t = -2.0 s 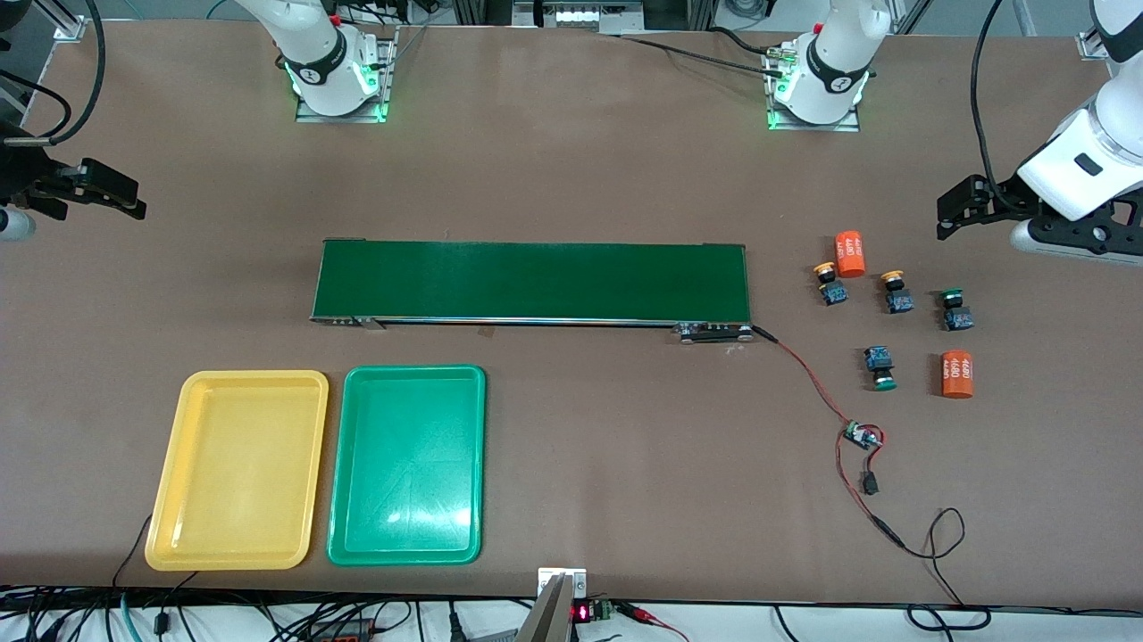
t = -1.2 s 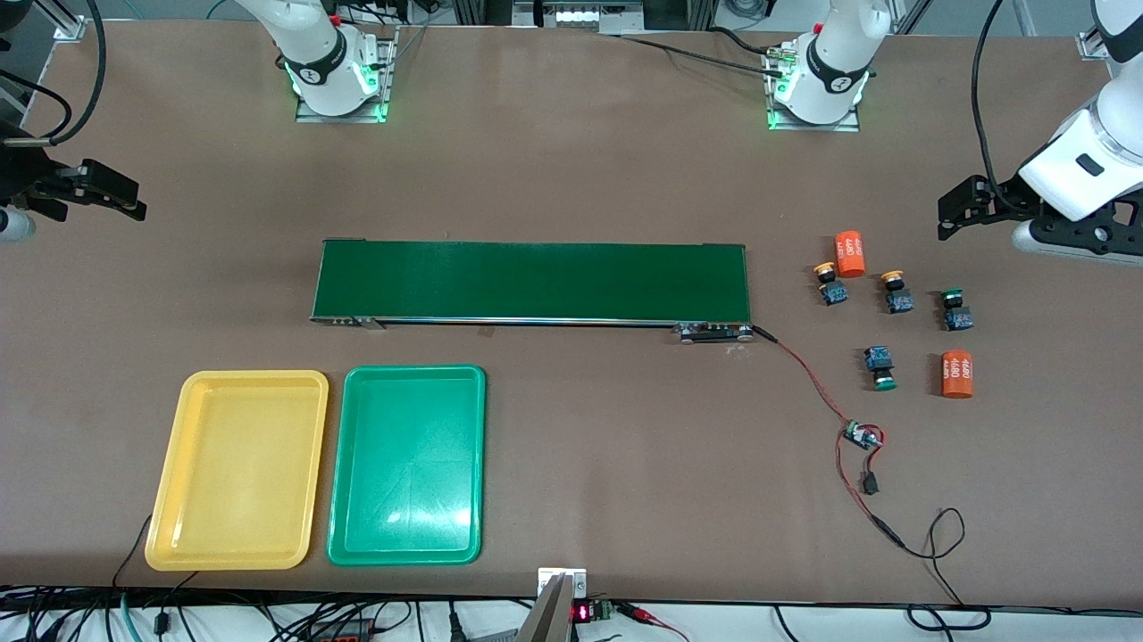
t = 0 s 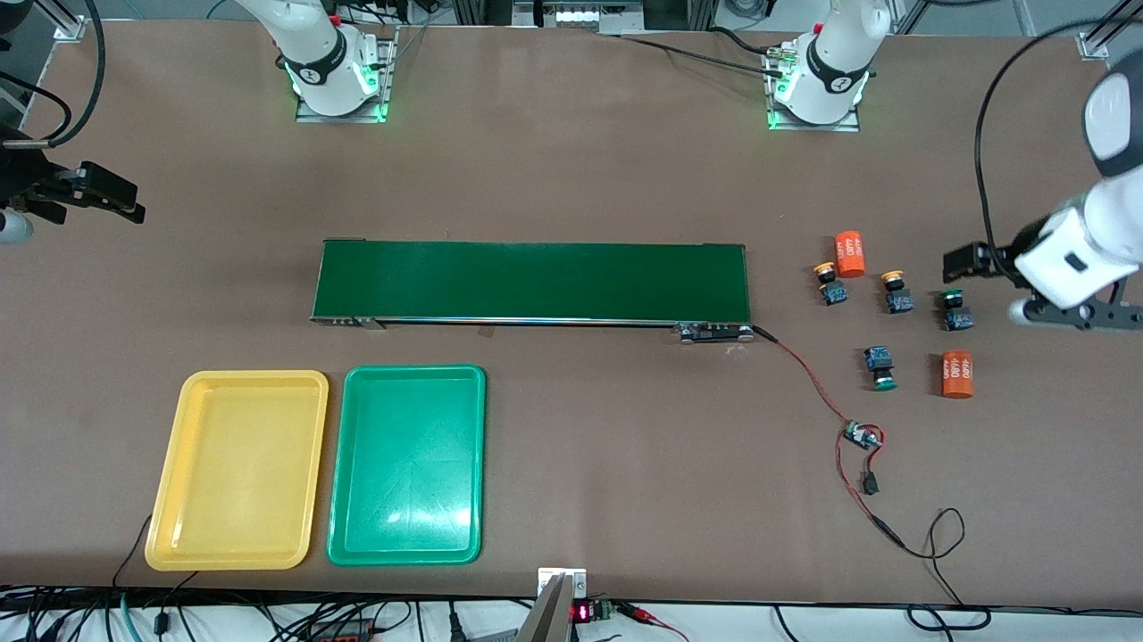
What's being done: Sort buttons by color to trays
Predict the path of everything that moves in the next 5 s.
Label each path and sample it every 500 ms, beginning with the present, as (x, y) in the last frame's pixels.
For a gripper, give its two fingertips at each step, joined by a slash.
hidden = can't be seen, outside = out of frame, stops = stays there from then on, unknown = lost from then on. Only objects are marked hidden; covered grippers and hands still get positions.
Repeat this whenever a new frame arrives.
orange cylinder: (957, 374) (957, 374) (957, 374) (956, 374) (950, 369) (891, 339) (796, 301) (718, 281) (702, 284) (693, 284) (683, 284)
robot's left gripper: (947, 278)/(1012, 282) (946, 342)/(1003, 344) (953, 366)/(1005, 375) (933, 369)/(978, 378) (938, 371)/(963, 376) (896, 321)/(918, 335) (787, 286)/(797, 310) (716, 267)/(718, 292) (711, 264)/(711, 298) (777, 273)/(796, 322) (845, 303)/(893, 331)

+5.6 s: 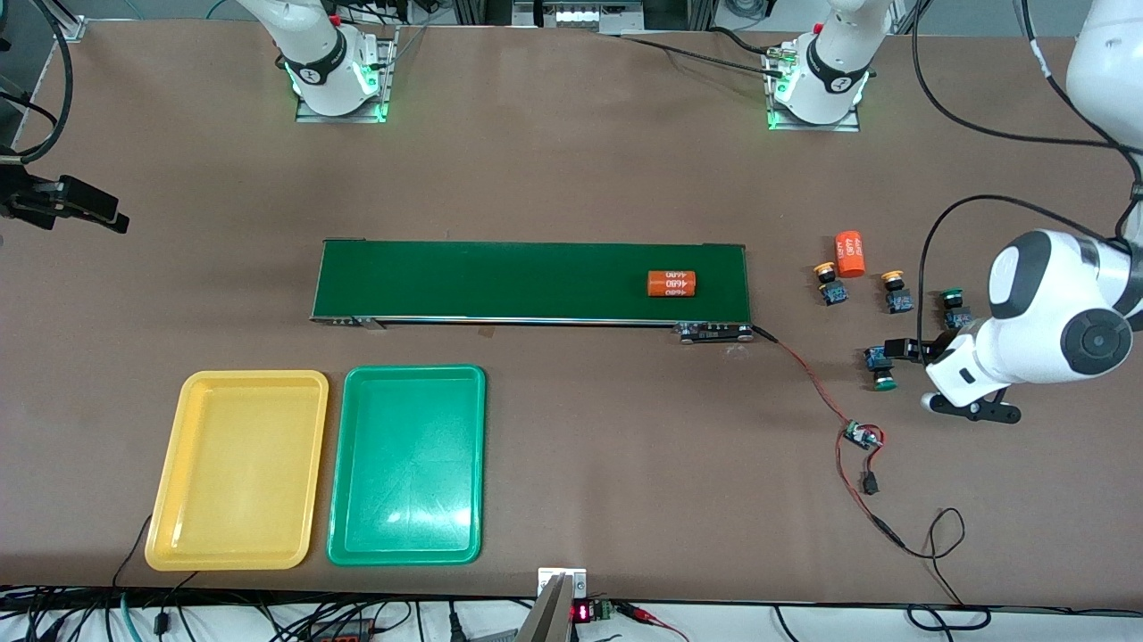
orange cylinder: (672, 284) (660, 284) (649, 284) (638, 283) (627, 282) (616, 282) (605, 281) (594, 279) (580, 278) (570, 278) (558, 278)
green push button: (879, 367) (878, 367) (877, 367) (817, 326) (757, 288) (721, 283) (697, 280) (685, 280) (673, 280) (663, 280) (651, 280)
robot's left gripper: (889, 354)/(941, 361) (869, 365)/(914, 368) (865, 362)/(885, 362) (846, 337)/(867, 337) (740, 285)/(761, 285) (696, 273)/(725, 273) (741, 281)/(793, 279) (892, 311)/(948, 311) (950, 325)/(1000, 325) (949, 328)/(994, 329) (939, 321)/(962, 322)

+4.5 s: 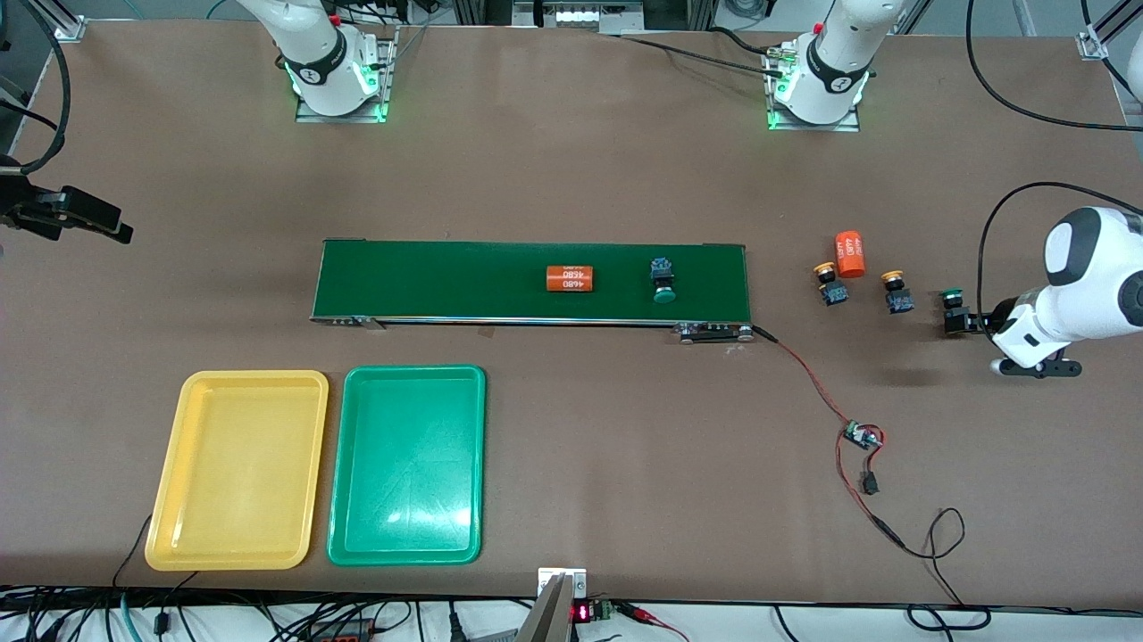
orange cylinder: (570, 278) (558, 278) (546, 278) (535, 278) (523, 278) (513, 278) (502, 278) (491, 277) (481, 276) (470, 276) (459, 276)
green push button: (663, 280) (650, 280) (639, 280) (628, 280) (616, 280) (606, 278) (595, 278) (584, 278) (574, 278) (564, 278) hidden
green push button: (955, 310) (950, 310) (932, 302) (836, 286) (701, 282) (694, 280) (688, 280) (676, 280) (665, 280) (655, 280) (645, 280)
robot's left gripper: (948, 328)/(993, 328) (939, 321)/(961, 322) (934, 314)/(956, 316) (820, 299)/(842, 303) (701, 290)/(722, 292) (686, 293)/(724, 295) (762, 306)/(816, 304) (824, 308)/(875, 300) (814, 309)/(860, 302) (809, 300)/(853, 294) (813, 295)/(843, 291)
robot's right gripper: (61, 233)/(127, 237) (61, 233)/(127, 237) (61, 233)/(127, 237) (61, 233)/(127, 237) (63, 235)/(129, 238) (77, 242)/(146, 244) (89, 236)/(156, 239) (96, 235)/(164, 236) (111, 247)/(177, 248) (214, 279)/(274, 274) (445, 281)/(500, 277)

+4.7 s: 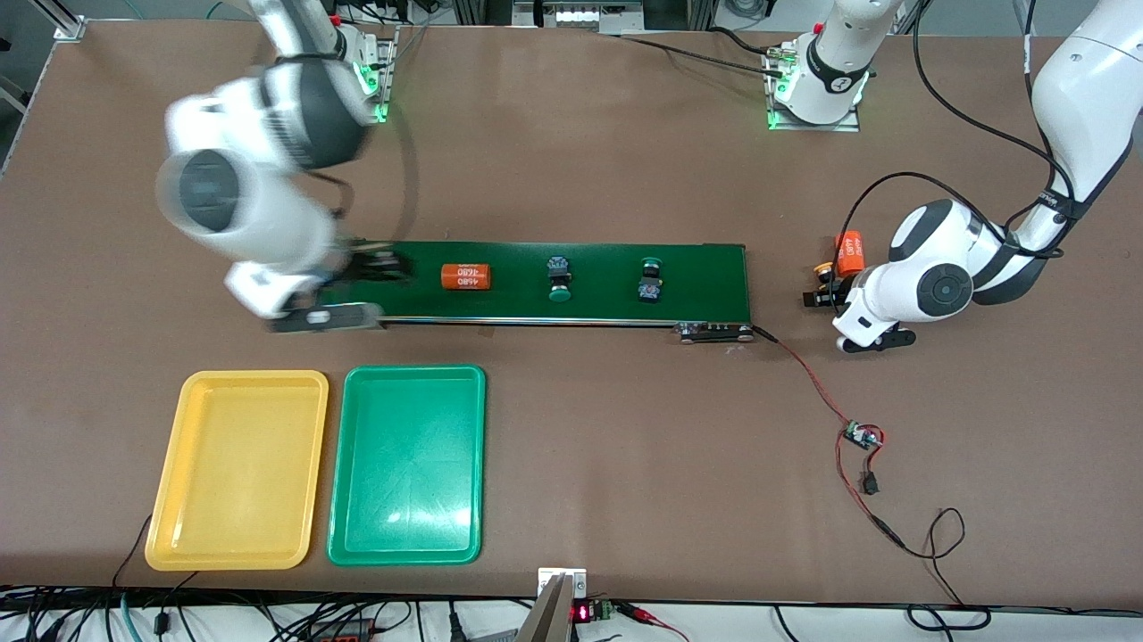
orange cylinder: (464, 276) (454, 276) (445, 276) (435, 276) (424, 276) (413, 275) (404, 275) hidden hidden hidden hidden
green push button: (559, 278) hidden hidden hidden hidden hidden hidden hidden (391, 417) stops
green push button: (650, 280) (640, 280) (630, 280) (619, 280) (608, 280) (597, 280) (587, 279) (576, 278) (565, 278) (555, 278) (545, 278)
yellow push button: (829, 284) (824, 284) (797, 282) (729, 278) (698, 275) (691, 273) (681, 273) (671, 273) (660, 273) (650, 273) (639, 272)
robot's left gripper: (810, 298)/(849, 292) (816, 295)/(839, 292) (805, 296)/(825, 294) (726, 287)/(747, 287) (691, 282)/(714, 283) (707, 294)/(759, 290) (802, 301)/(857, 292) (898, 311)/(950, 303) (889, 310)/(935, 304) (886, 307)/(916, 303) (891, 307)/(910, 304)
robot's right gripper: (338, 286)/(396, 282) (493, 280)/(545, 276) (513, 276)/(562, 271) (506, 281)/(550, 279) (513, 290)/(530, 289) (497, 320)/(515, 321) (428, 370)/(446, 372) (392, 410)/(410, 412) (375, 429)/(397, 430) (396, 385)/(447, 388) (441, 309)/(494, 312)

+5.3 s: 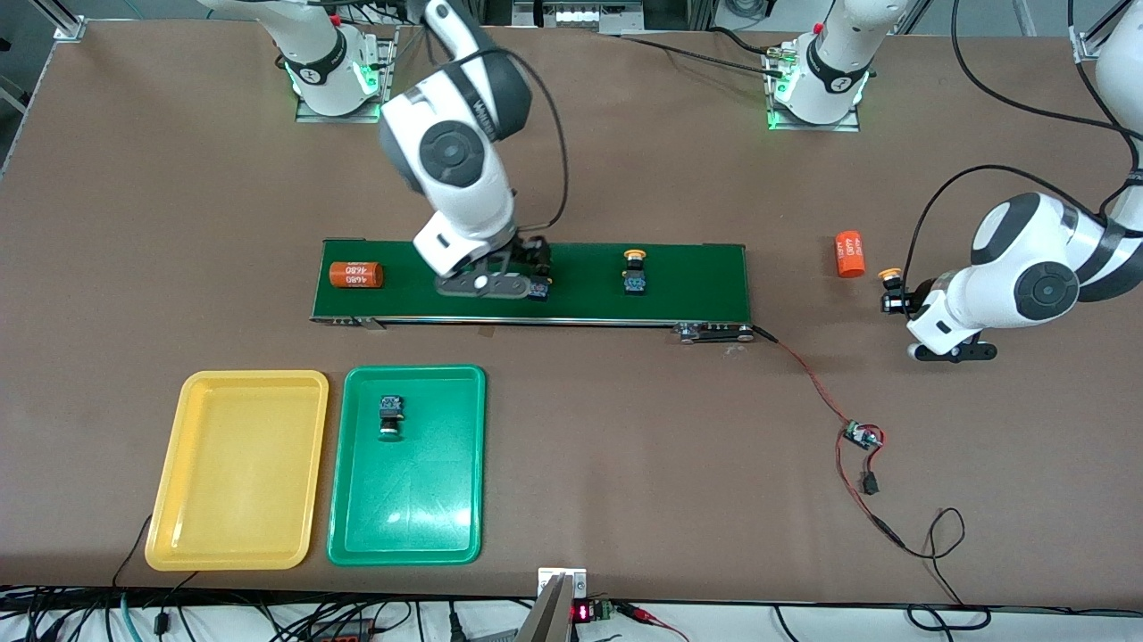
orange cylinder: (355, 275) (345, 275) (333, 275) (323, 275) (309, 277) (263, 284) (265, 273) stops
green push button: (539, 278) hidden hidden hidden hidden hidden (427, 396) (424, 416) stops
yellow push button: (634, 271) (623, 271) (612, 271) (601, 271) (591, 271) (580, 271) (569, 271) (559, 271) (549, 271) (538, 271) (527, 271)
yellow push button: (893, 289) (808, 283) (716, 282) (691, 280) (686, 278) (674, 278) (664, 278) (654, 278) (644, 278) (633, 278) (621, 278)
robot's left gripper: (886, 306)/(907, 305) (807, 301)/(829, 304) (708, 299)/(729, 302) (685, 292)/(713, 297) (748, 316)/(801, 315) (835, 303)/(888, 303) (853, 274)/(899, 272) (835, 258)/(878, 257) (837, 258)/(871, 257) (839, 257)/(861, 257) (819, 269)/(845, 275)
robot's right gripper: (476, 268)/(529, 271) (491, 260)/(541, 264) (489, 276)/(537, 281) (494, 282)/(524, 286) (492, 295)/(513, 298) (422, 356)/(444, 360) (424, 398)/(446, 400) (415, 420)/(437, 422) (399, 429)/(441, 433) (404, 388)/(455, 396) (431, 321)/(482, 329)

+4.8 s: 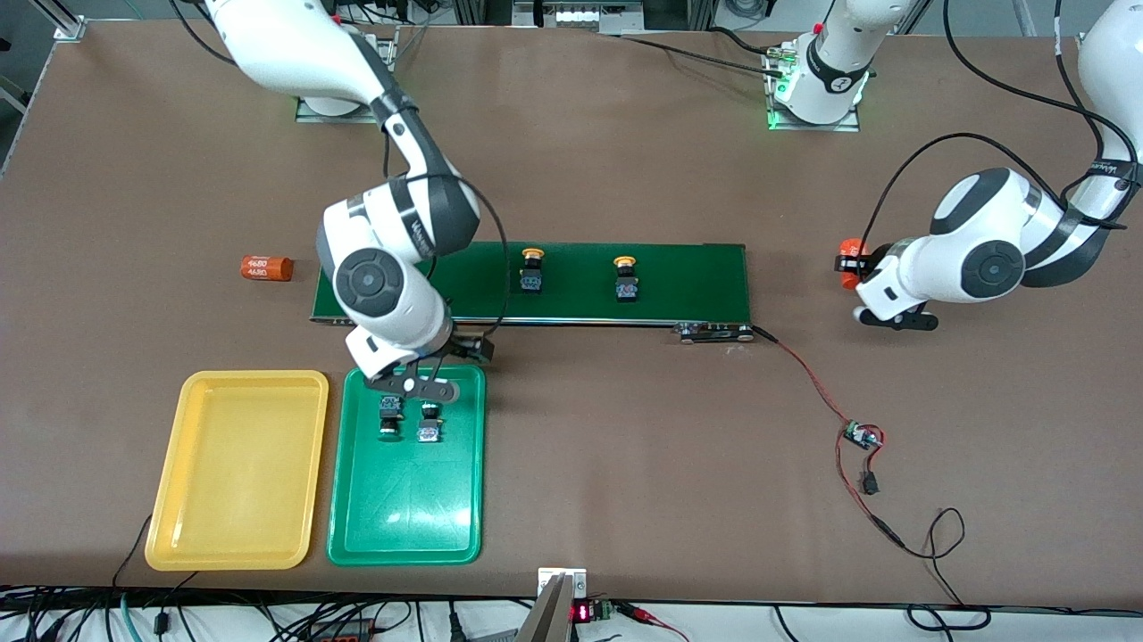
orange cylinder: (852, 262) hidden (720, 278) (710, 282) (702, 281) (694, 278) (684, 275) (674, 275) (664, 275) (653, 275) (643, 275)
yellow push button: (530, 271) (520, 271) (510, 271) hidden hidden hidden hidden (318, 388) (286, 408) (276, 419) (274, 427)
yellow push button: (625, 278) (615, 278) (604, 278) (594, 278) (583, 277) (573, 276) (562, 276) (552, 276) (541, 276) (531, 276) (521, 276)
robot's left gripper: (840, 265)/(865, 267) (786, 270)/(810, 283) (722, 257)/(739, 277) (718, 267)/(727, 291) (710, 263)/(718, 294) (737, 262)/(762, 307) (794, 277)/(841, 313) (839, 285)/(904, 306) (910, 276)/(981, 277) (945, 255)/(1018, 251) (935, 232)/(1006, 232)
robot's right gripper: (424, 347)/(476, 356) (434, 279)/(486, 287) (467, 259)/(516, 265) (478, 266)/(526, 271) (481, 271)/(502, 274) (470, 288)/(492, 292) (362, 357)/(384, 364) (286, 395)/(309, 397) (266, 403)/(288, 403) (258, 426)/(280, 426) (241, 422)/(291, 424)

